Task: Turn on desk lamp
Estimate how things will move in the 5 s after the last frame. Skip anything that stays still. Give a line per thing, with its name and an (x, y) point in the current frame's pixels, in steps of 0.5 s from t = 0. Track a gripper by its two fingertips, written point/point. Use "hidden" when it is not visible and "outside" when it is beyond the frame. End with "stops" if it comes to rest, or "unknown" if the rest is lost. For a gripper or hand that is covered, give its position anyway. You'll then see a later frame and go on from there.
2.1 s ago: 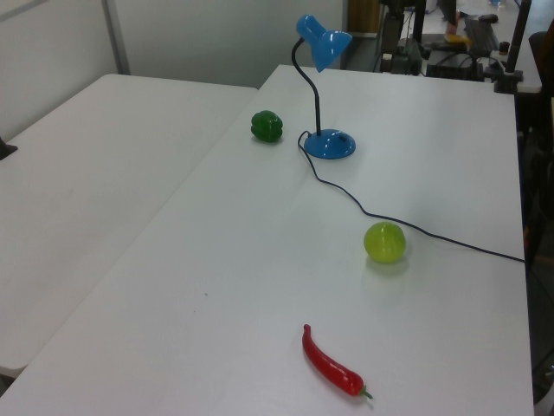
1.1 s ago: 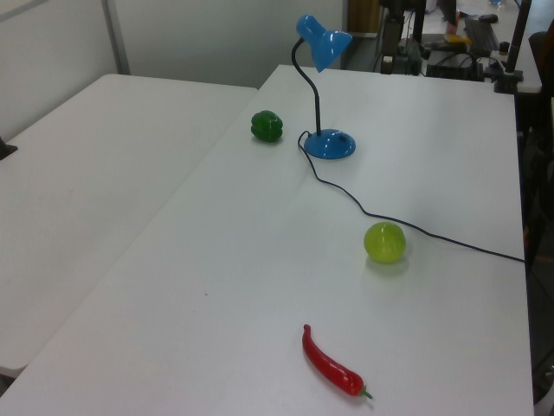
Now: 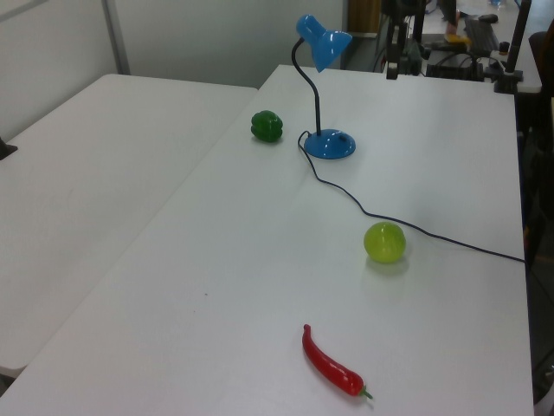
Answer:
gripper: (392, 79)/(392, 79) (412, 99)/(412, 99) (404, 110)/(404, 110) (381, 118)/(381, 118) (362, 125)/(362, 125) (357, 131)/(356, 131) (349, 134)/(348, 134) (344, 133)/(343, 133) stops

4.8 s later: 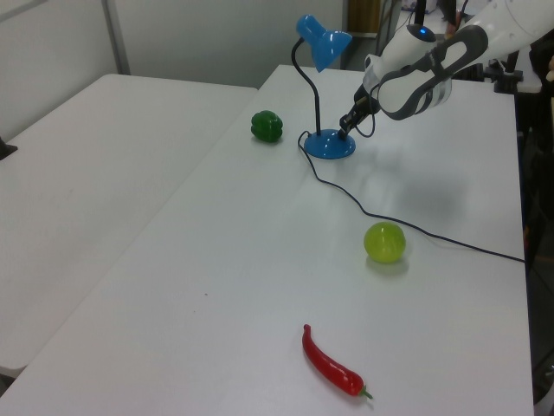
gripper: (342, 136)/(341, 136) (341, 136)/(341, 136) (335, 135)/(335, 135) (333, 137)/(333, 137) (330, 137)/(330, 138) (333, 136)/(333, 136) stops

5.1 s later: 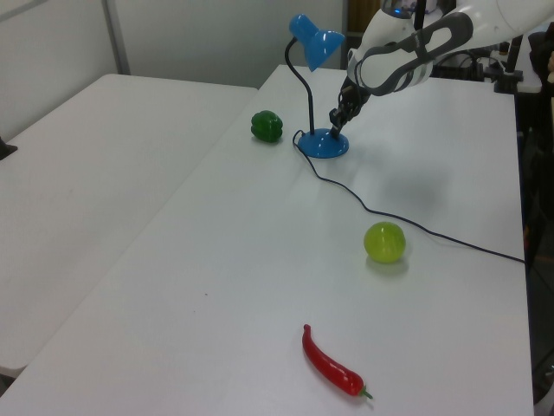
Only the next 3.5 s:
gripper: (334, 134)/(334, 134) (334, 134)/(334, 134) (334, 134)/(333, 134) (342, 129)/(341, 129) (374, 126)/(371, 129) (414, 88)/(402, 96) (444, 41)/(430, 46) (420, 51)/(406, 58)

